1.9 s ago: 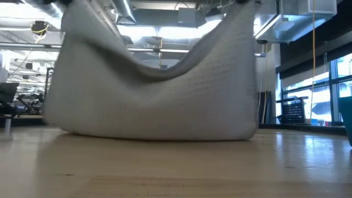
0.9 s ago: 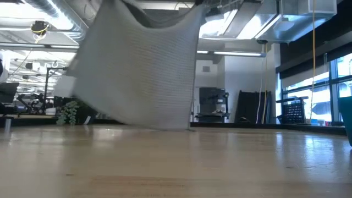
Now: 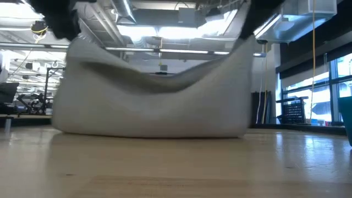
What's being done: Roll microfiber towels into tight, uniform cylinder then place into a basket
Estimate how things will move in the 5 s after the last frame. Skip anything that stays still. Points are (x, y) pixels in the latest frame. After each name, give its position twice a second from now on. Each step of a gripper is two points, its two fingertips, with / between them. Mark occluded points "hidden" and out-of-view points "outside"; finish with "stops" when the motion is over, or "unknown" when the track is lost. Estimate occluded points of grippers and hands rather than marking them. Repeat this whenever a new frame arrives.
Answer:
light grey microfiber towel: (154, 100) (151, 109) (147, 118) (145, 123) (143, 125) (141, 128) (140, 128) (139, 128) (136, 128) stops
robot's left gripper: (79, 42)/(79, 42) (41, 72)/(41, 72) (75, 90)/(75, 90) (90, 88)/(90, 88) (92, 91)/(92, 91) (91, 95)/(92, 95) (91, 98)/(94, 98) (73, 117)/(72, 118) (59, 133)/(58, 133) (92, 108)/(91, 108) (89, 122)/(89, 124)
robot's right gripper: (241, 37)/(241, 38) (255, 66)/(255, 66) (214, 88)/(215, 89) (213, 94)/(213, 94) (213, 100)/(214, 100) (209, 101)/(212, 99) (199, 104)/(202, 105) (199, 133)/(201, 131) stops

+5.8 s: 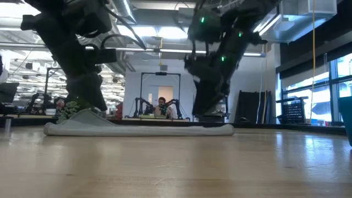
light grey microfiber towel: (137, 129) (135, 131) (130, 133) (124, 135) (122, 135) (116, 136) (110, 136) stops
robot's left gripper: (105, 107)/(105, 109) (77, 124)/(77, 126) (51, 132)/(48, 132) (76, 99)/(73, 100) (56, 120)/(54, 122) (48, 137)/(44, 138) (62, 136)/(56, 134) (72, 84)/(67, 81) (76, 80)/(71, 77) stops
robot's right gripper: (193, 116)/(198, 116) (194, 100)/(197, 101) (202, 95)/(203, 98) (200, 92)/(201, 96) (189, 126)/(194, 124) (187, 133)/(192, 129) (185, 127)/(190, 123) (180, 96)/(181, 92) (192, 102)/(184, 97) (195, 126)/(184, 117) (188, 144)/(181, 134)

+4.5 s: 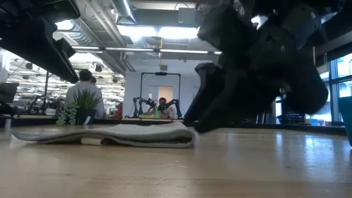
light grey microfiber towel: (109, 135) (111, 135) (112, 134) (121, 129) (135, 121) (145, 120) (153, 120) (152, 125) (145, 128) (136, 130) (131, 131)
robot's right gripper: (195, 126)/(184, 117) (188, 144)/(181, 134) (184, 138)/(183, 137) (174, 103)/(174, 103) (169, 100)/(170, 100) (173, 98)/(173, 98) (171, 101)/(172, 100) (170, 99)/(176, 98) (174, 131)/(177, 128) (165, 124)/(169, 129) (151, 96)/(151, 100)

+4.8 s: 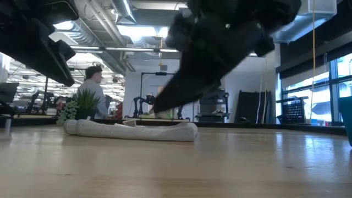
light grey microfiber towel: (131, 131) (131, 131) (131, 131) (130, 131) (130, 131) (130, 131) (130, 131) (131, 131) (134, 130) (142, 127) (154, 127)
robot's left gripper: (71, 83)/(66, 80) (76, 83)/(68, 82) (76, 83)/(68, 82) (76, 83)/(69, 81) (76, 83)/(68, 82) (78, 88)/(67, 88) (82, 123)/(72, 130) (78, 133)/(76, 135) (85, 119)/(85, 119) (113, 110)/(113, 110) (128, 111)/(128, 111)
robot's right gripper: (155, 103)/(154, 109) (165, 103)/(163, 99) (178, 130)/(175, 122) (177, 145)/(175, 136) (177, 144)/(176, 143) (175, 143)/(175, 143) stops

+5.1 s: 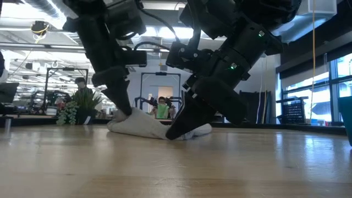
light grey microfiber towel: (156, 127) (161, 128) (161, 128) (160, 121) (159, 122) (158, 124) (150, 125) (129, 121) (114, 118) (109, 116) (106, 119)
robot's left gripper: (130, 112)/(130, 112) (134, 118)/(134, 118) (125, 125)/(125, 125) (125, 126)/(125, 126) (124, 126)/(124, 126) (124, 126)/(124, 126) (114, 127)/(114, 127) (72, 128)/(72, 128) (46, 130)/(46, 130) (48, 130)/(48, 130) (50, 129)/(50, 129)
robot's right gripper: (172, 142)/(172, 142) (172, 142)/(172, 142) (161, 126)/(161, 125) (157, 100)/(158, 100) (173, 110)/(174, 110) (193, 119)/(193, 119) (198, 128)/(198, 128) (191, 108)/(192, 108) (171, 85)/(171, 86) (160, 79)/(161, 80) (156, 92)/(157, 92)

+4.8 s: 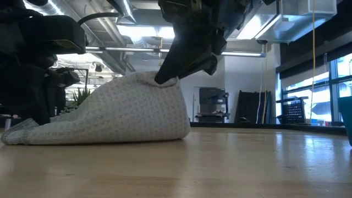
light grey microfiber towel: (109, 114) (102, 126) (99, 129) (103, 129) (104, 129) (103, 128) (103, 128) (103, 128) (104, 127) (106, 125) (106, 125)
robot's left gripper: (50, 129)/(50, 129) (50, 129)/(50, 129) (50, 127)/(50, 127) (64, 121)/(64, 121) (63, 131)/(63, 131) stops
robot's right gripper: (158, 80)/(159, 80) (158, 113)/(159, 113) (159, 135)/(159, 135) (159, 136)/(160, 136) (158, 136)/(159, 136) (155, 135)/(157, 135) (155, 135)/(157, 135) (152, 134)/(157, 135) (149, 113)/(156, 115) (172, 69)/(177, 67) (141, 76)/(145, 74)

